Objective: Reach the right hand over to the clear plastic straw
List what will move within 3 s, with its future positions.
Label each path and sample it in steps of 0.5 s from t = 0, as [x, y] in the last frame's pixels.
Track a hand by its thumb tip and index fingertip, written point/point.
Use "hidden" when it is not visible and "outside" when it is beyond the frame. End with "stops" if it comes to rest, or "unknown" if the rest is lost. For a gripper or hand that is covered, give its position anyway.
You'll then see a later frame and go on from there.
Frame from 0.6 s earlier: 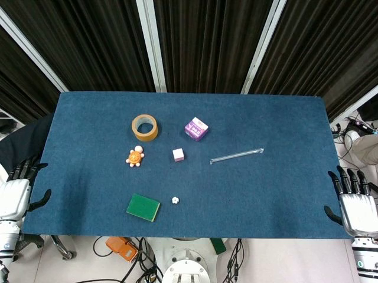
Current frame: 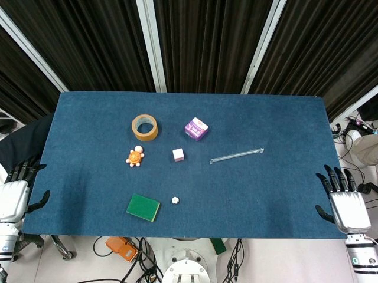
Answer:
clear plastic straw: [237, 156] [237, 156] [237, 156] [237, 156] [237, 155] [234, 152] [229, 146]
right hand: [317, 206]/[317, 173] [275, 182]/[267, 160] [253, 166]/[245, 149] [247, 160]/[242, 148] [243, 158]/[240, 149] [240, 154]/[237, 148] [234, 147]/[233, 142]

